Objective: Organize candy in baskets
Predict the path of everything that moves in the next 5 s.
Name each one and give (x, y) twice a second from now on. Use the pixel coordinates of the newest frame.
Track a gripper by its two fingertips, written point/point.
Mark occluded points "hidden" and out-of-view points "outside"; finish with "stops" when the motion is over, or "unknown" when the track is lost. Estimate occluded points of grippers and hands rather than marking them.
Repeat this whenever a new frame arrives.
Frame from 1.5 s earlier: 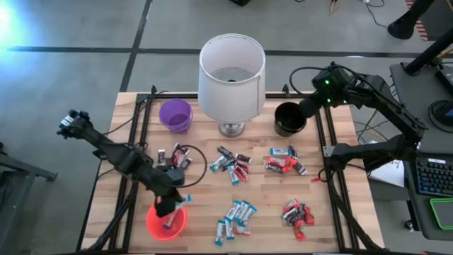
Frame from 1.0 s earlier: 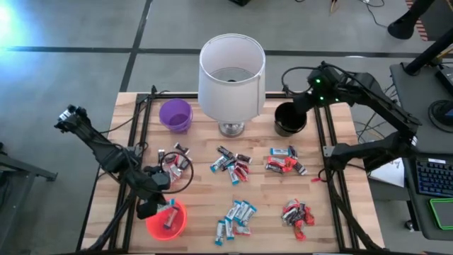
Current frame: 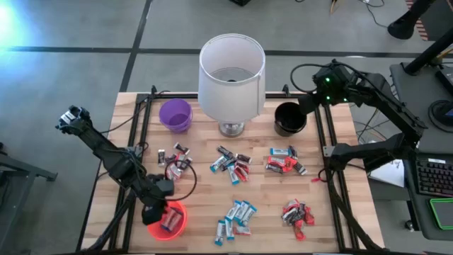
dark brown candy bar: (185, 164) hidden hidden hidden hidden hidden hidden hidden (187, 143) (177, 121) hidden
robot's left gripper: (168, 206)/(168, 212) (170, 163)/(172, 168) (178, 152)/(182, 156) (180, 159)/(183, 163) (183, 160)/(187, 166) (181, 164)/(185, 169) (184, 167)/(185, 169) (189, 164)/(189, 165) (182, 144)/(183, 144) (171, 119)/(171, 119) (169, 96)/(169, 96)
robot's right gripper: (302, 100)/(308, 98) (304, 101)/(309, 98) (304, 101)/(309, 98) (304, 101)/(309, 98) (303, 102)/(308, 99) (303, 102)/(308, 99) (303, 102)/(309, 99) (303, 101)/(309, 99) (305, 100)/(311, 98) (305, 99)/(312, 97) (307, 79)/(314, 78)

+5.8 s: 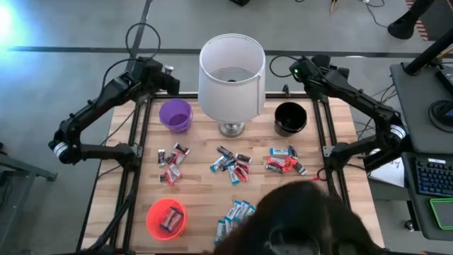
dark brown candy bar: (167, 69) (167, 69) (167, 68) (165, 66) (162, 64) (165, 72) hidden hidden hidden (177, 120) (177, 120)
robot's left gripper: (167, 78)/(167, 78) (167, 76)/(167, 76) (163, 80)/(163, 80) (165, 75)/(165, 75) (160, 70)/(161, 70) (162, 78)/(163, 78) (162, 99)/(162, 99) (167, 105)/(168, 106) (167, 104)/(169, 108) (165, 103)/(168, 108) (164, 102)/(166, 107)
robot's right gripper: (323, 62)/(330, 63) (323, 62)/(330, 63) (323, 63)/(331, 64) (322, 66)/(329, 66) (324, 66)/(331, 66) (323, 64)/(330, 65) (316, 63)/(323, 65) (314, 63)/(320, 65) (312, 65)/(318, 66) (301, 86)/(306, 86) (303, 115)/(308, 116)

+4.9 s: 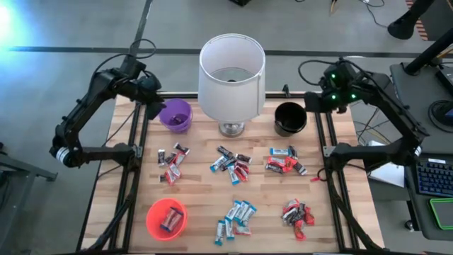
red candy bar: (309, 215) (309, 215) (309, 215) (309, 215) hidden hidden hidden hidden hidden (306, 154) (311, 126)
robot's right gripper: (303, 111)/(308, 112) (305, 138)/(310, 137) (302, 166)/(308, 164) (302, 197)/(308, 195) (306, 217)/(313, 216) (307, 220)/(314, 219) (309, 221)/(316, 219) (312, 220)/(314, 219) (318, 217)/(318, 217) (306, 168)/(306, 168) (307, 129)/(307, 129)

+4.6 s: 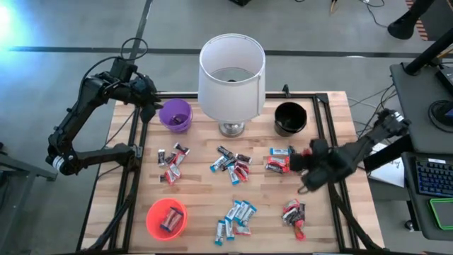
red candy bar: (306, 154) (312, 118) hidden hidden hidden (289, 103) (291, 106) hidden hidden hidden (294, 119)
robot's left gripper: (161, 102)/(163, 107) (162, 101)/(163, 106) (164, 100)/(166, 106) (164, 100)/(166, 105) (164, 100)/(166, 105) (163, 97)/(165, 102) (160, 92)/(162, 98) stops
robot's right gripper: (304, 159)/(304, 159) (308, 124)/(309, 124) (302, 110)/(302, 110) (293, 112)/(293, 112) (291, 108)/(291, 108) (289, 114)/(290, 114) (296, 114)/(296, 114) (298, 107)/(298, 107) (298, 107)/(298, 107) (291, 117)/(291, 116) (291, 117)/(291, 116)

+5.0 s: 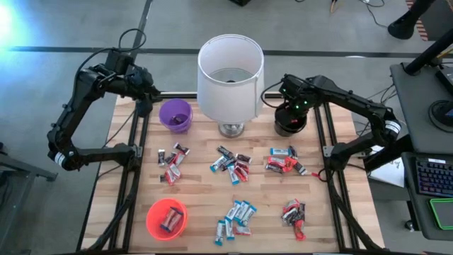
robot's right gripper: (291, 117)/(291, 116) (290, 116)/(290, 116) (292, 112)/(292, 112) (286, 115)/(286, 115) (285, 118)/(286, 118) (288, 113)/(290, 112) (287, 110)/(289, 109) (279, 104)/(281, 103) (280, 101)/(283, 100) (280, 101)/(283, 100) (281, 105)/(288, 101)

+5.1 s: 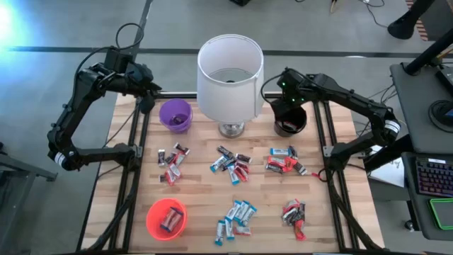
robot's left gripper: (161, 90)/(163, 96) (160, 99)/(162, 104) (165, 118)/(166, 124) (180, 139)/(178, 146) (197, 145)/(198, 150) (210, 170)/(213, 176) (216, 197)/(222, 204) (231, 206)/(236, 214) (228, 205)/(232, 213) (230, 208)/(233, 213) (231, 210)/(231, 210)
robot's right gripper: (282, 105)/(289, 102) (282, 112)/(288, 109) (286, 105)/(293, 101) (295, 104)/(303, 100) (298, 107)/(305, 102) (305, 106)/(311, 100) (310, 105)/(316, 100) (311, 107)/(317, 101) (314, 107)/(320, 102) stops

